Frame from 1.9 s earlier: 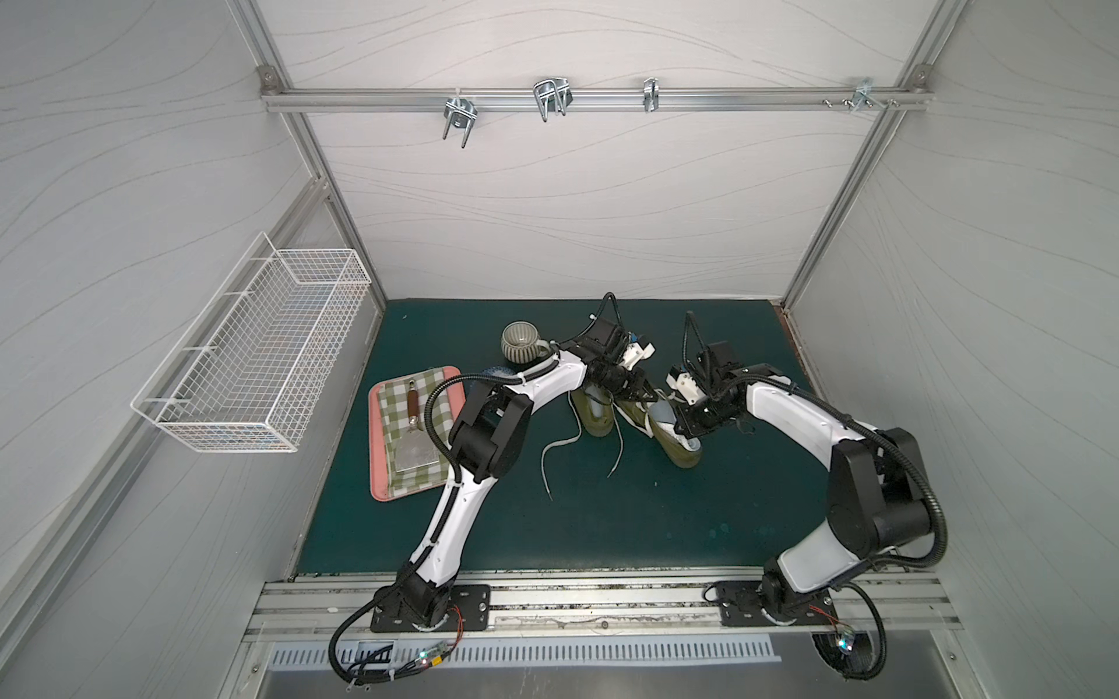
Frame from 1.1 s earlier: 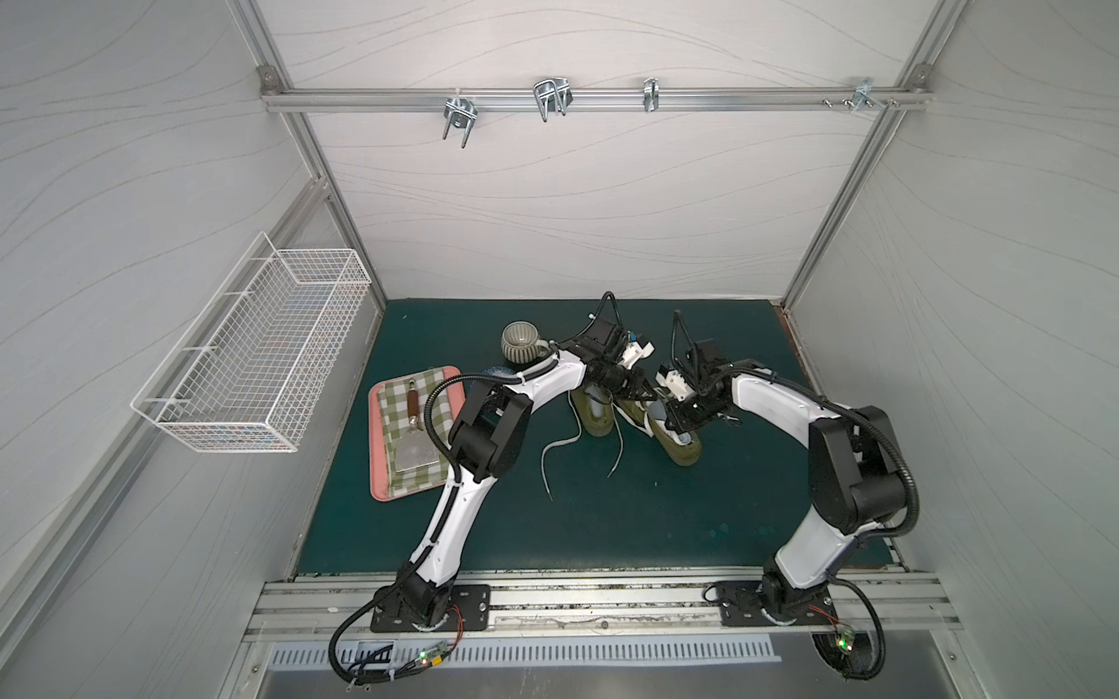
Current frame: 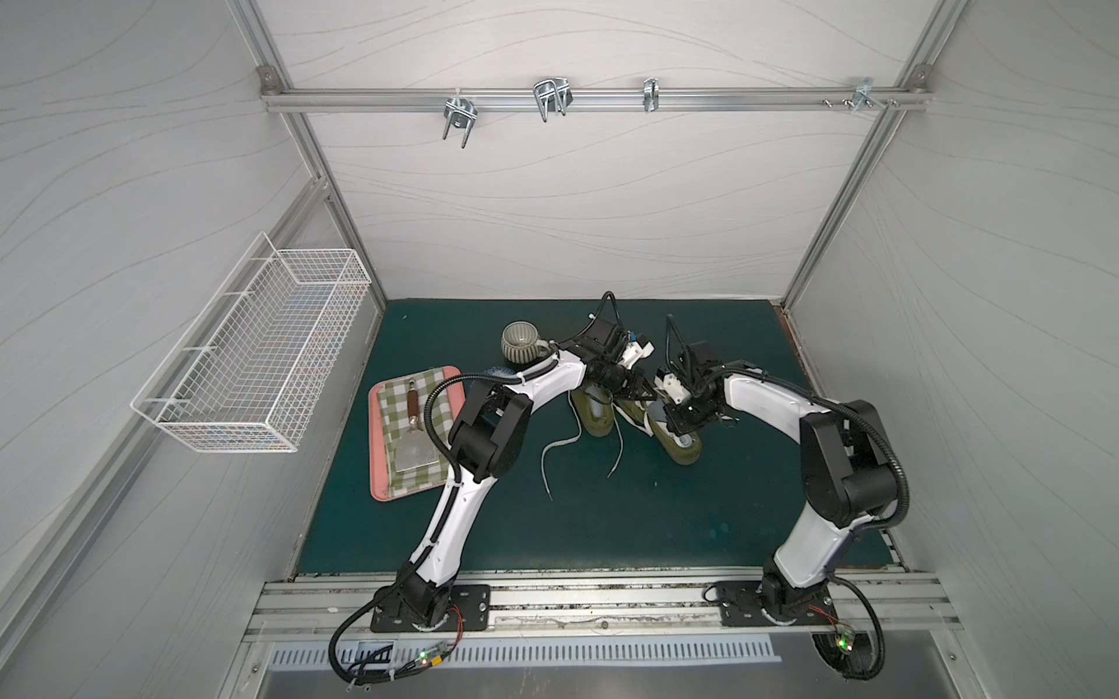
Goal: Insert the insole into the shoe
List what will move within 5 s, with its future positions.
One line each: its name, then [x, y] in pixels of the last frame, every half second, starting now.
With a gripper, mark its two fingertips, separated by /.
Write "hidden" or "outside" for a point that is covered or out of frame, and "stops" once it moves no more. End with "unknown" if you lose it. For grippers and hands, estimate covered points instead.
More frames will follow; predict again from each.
right gripper: [670, 430]/[678, 423] [677, 426]/[685, 419] [677, 433]/[685, 426] [672, 433]/[681, 426] [671, 432]/[680, 425] [669, 430]/[677, 423] [665, 431]/[674, 423] [662, 432]/[671, 423] [683, 433]/[689, 423] [701, 437]/[705, 426] [704, 440]/[708, 429]

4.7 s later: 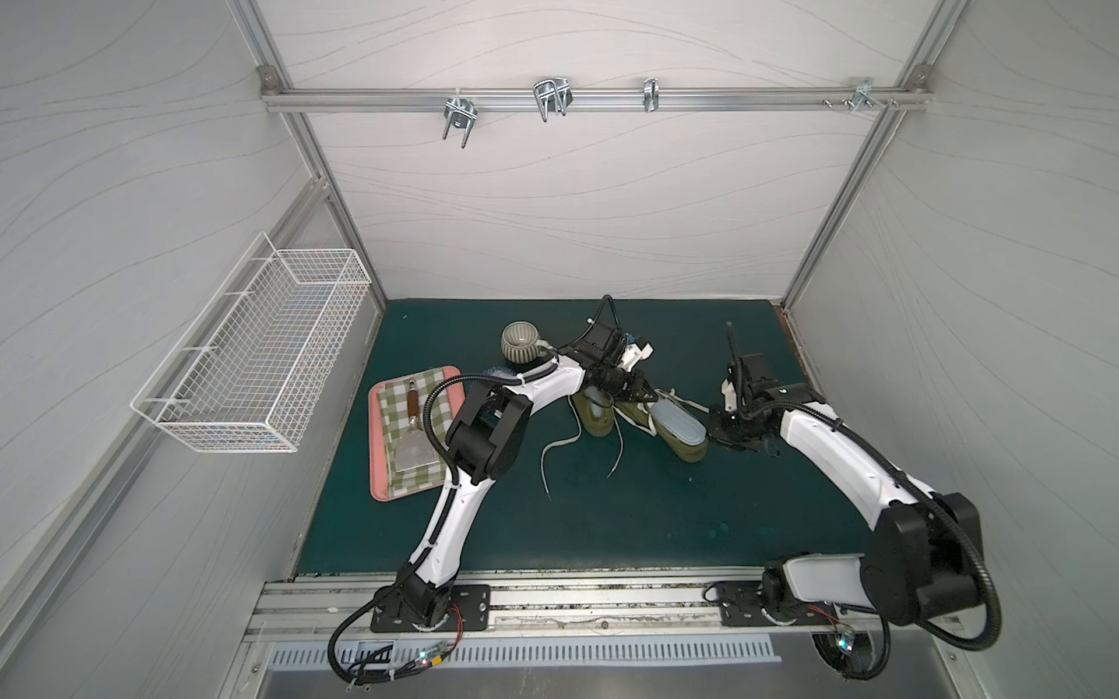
right gripper: [708, 439]/[712, 428] [701, 440]/[706, 430] [695, 440]/[701, 430] [688, 436]/[694, 426] [684, 431]/[689, 420] [686, 428]/[691, 418] [689, 426]/[694, 416] [686, 425]/[692, 416] [672, 424]/[679, 416] stops

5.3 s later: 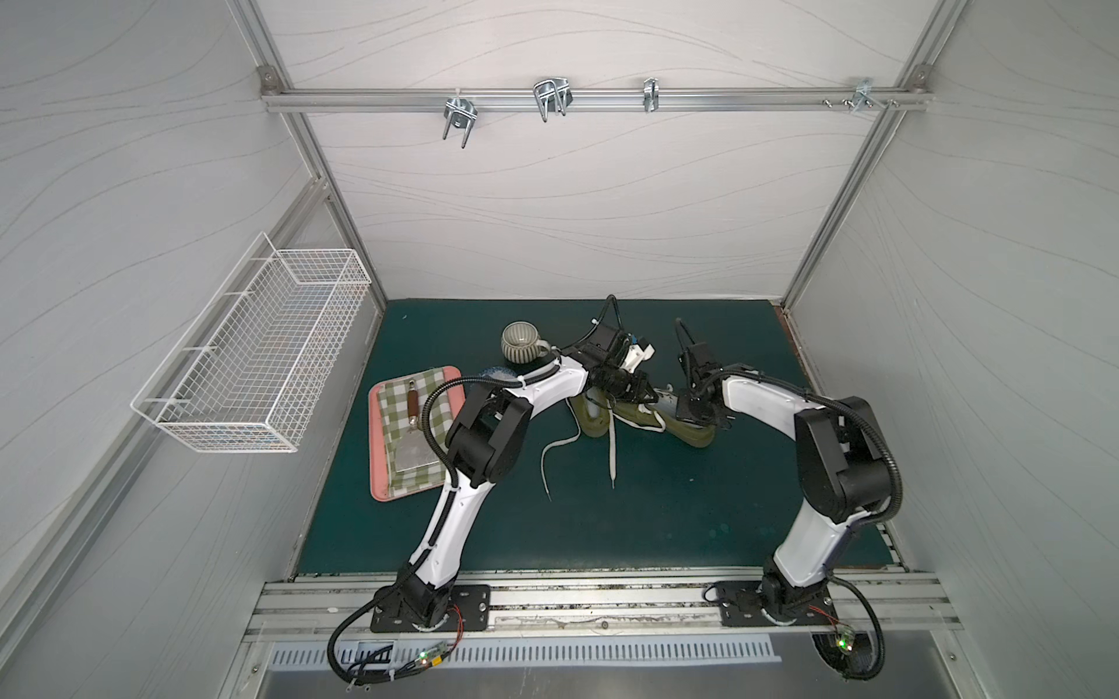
left gripper: [650, 404]/[657, 397] [652, 404]/[659, 397] [654, 404]/[661, 397] [654, 404]/[661, 397] [654, 403]/[661, 396] [655, 401]/[662, 394] [656, 400]/[663, 393] [656, 404]/[663, 397] [653, 411]/[661, 404] [658, 425]/[667, 419] [654, 419]/[663, 414]
right gripper: [677, 419]/[684, 412] [684, 428]/[691, 421] [682, 435]/[689, 428] [679, 437]/[686, 430] [675, 427]/[682, 420] [685, 420]/[691, 412] [690, 428]/[695, 419] [691, 443]/[696, 434] [688, 444]/[693, 435] [680, 441]/[685, 432] [677, 440]/[682, 432]

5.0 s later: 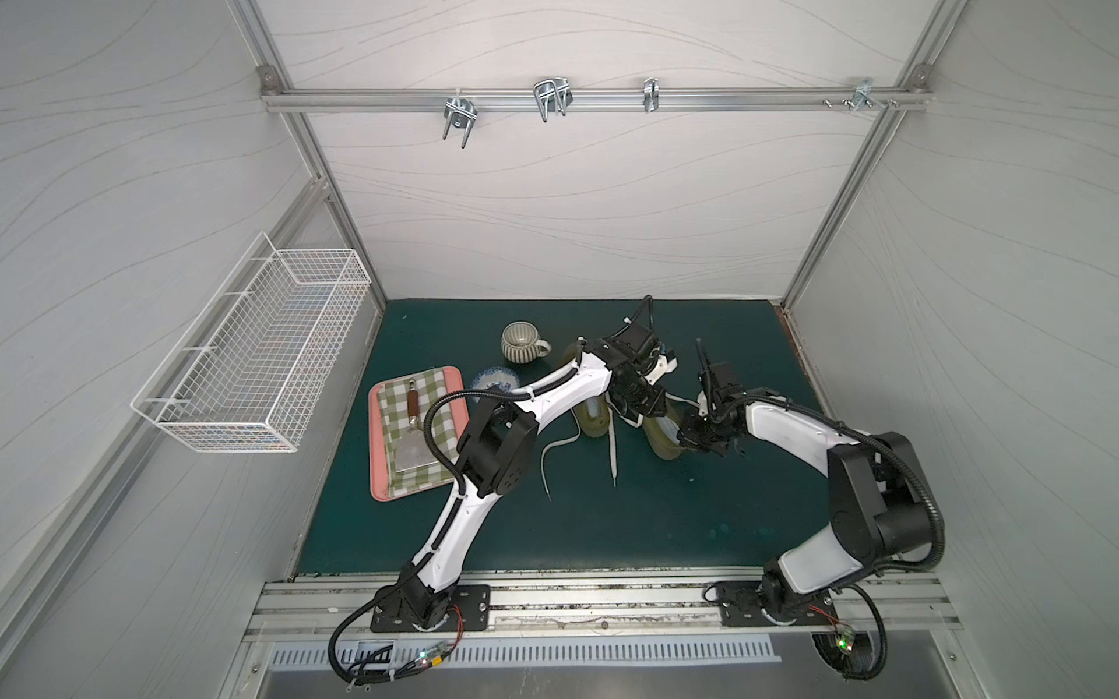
light blue-grey insole: [659, 414] [643, 409] [631, 404] [631, 404] [637, 404] [638, 404] [638, 404] [638, 404] [638, 404] [637, 396] [635, 388]
olive green lace-up shoe: [652, 412] [638, 404] [628, 398] [628, 398] [633, 398] [635, 398] [635, 398] [635, 398] [635, 398] [633, 390] [632, 381]
left gripper: [654, 419]/[663, 414] [593, 395]/[603, 390] [553, 404]/[565, 397] [579, 385]/[585, 372] [591, 377]/[596, 364] [599, 380]/[604, 368] [586, 387]/[591, 373] [571, 393]/[577, 376] [570, 404]/[575, 386] [562, 409]/[567, 390] [554, 415]/[558, 393]
right gripper: [677, 440]/[682, 432] [657, 428]/[663, 419] [642, 419]/[649, 411] [664, 409]/[671, 398] [668, 410]/[675, 398] [669, 411]/[676, 398] [659, 423]/[665, 410] [641, 446]/[648, 432] [638, 454]/[643, 440] [643, 444]/[647, 428] [647, 434]/[651, 416]

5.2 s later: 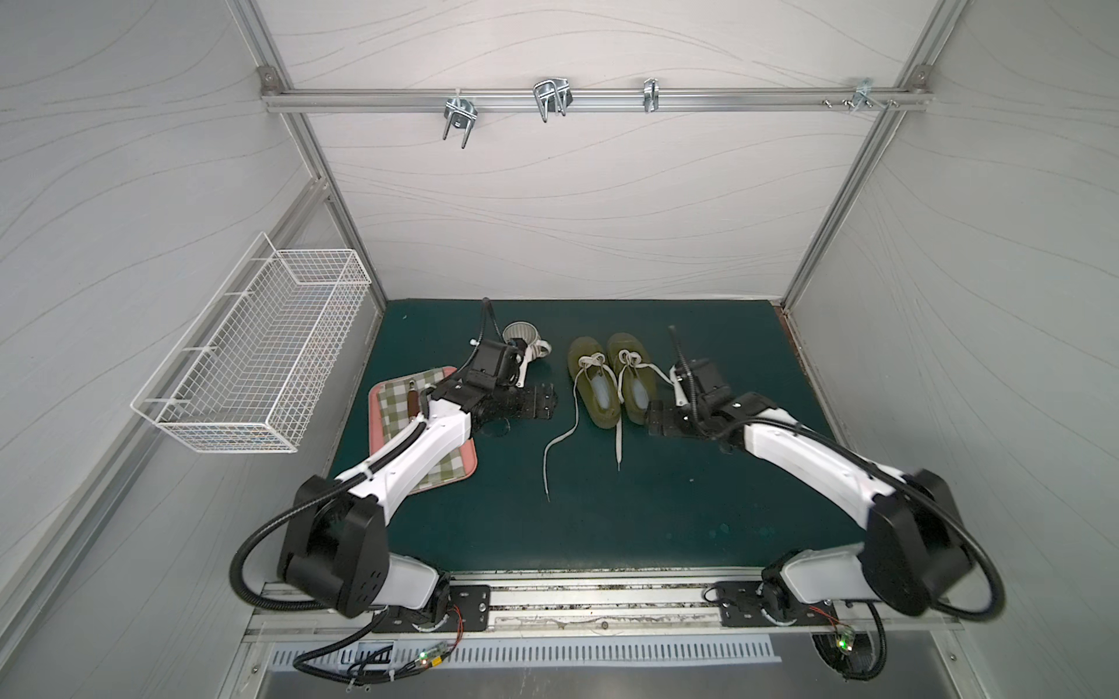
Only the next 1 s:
left gripper: [551, 418]/[554, 395] [497, 439]/[507, 416] [465, 432]/[479, 412]
right gripper: [649, 430]/[652, 411] [720, 419]/[729, 398] [745, 418]/[754, 398]

